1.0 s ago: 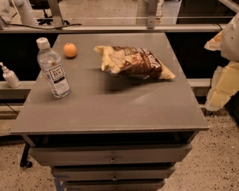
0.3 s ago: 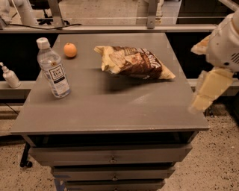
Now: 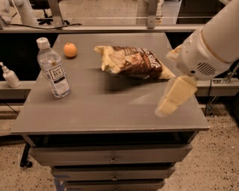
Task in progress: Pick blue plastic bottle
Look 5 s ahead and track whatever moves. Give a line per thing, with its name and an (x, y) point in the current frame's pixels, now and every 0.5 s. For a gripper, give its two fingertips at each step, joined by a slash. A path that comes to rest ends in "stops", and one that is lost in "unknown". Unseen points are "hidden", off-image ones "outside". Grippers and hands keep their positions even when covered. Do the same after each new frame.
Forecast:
robot gripper with yellow fingers: (158, 114)/(167, 56) (119, 110)/(136, 59) (106, 106)/(125, 58) (100, 105)/(121, 58) (87, 107)/(111, 63) (74, 106)/(99, 64) (60, 100)/(85, 59) (51, 98)/(75, 58) (42, 97)/(64, 62) (41, 91)/(58, 65) (43, 85)/(55, 67)

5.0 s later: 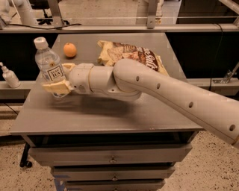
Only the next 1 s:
clear plastic bottle with white cap: (52, 70) (53, 57) (58, 37)
robot gripper with yellow fingers: (43, 85)/(55, 67) (44, 74)/(56, 56) (48, 55)/(62, 36)

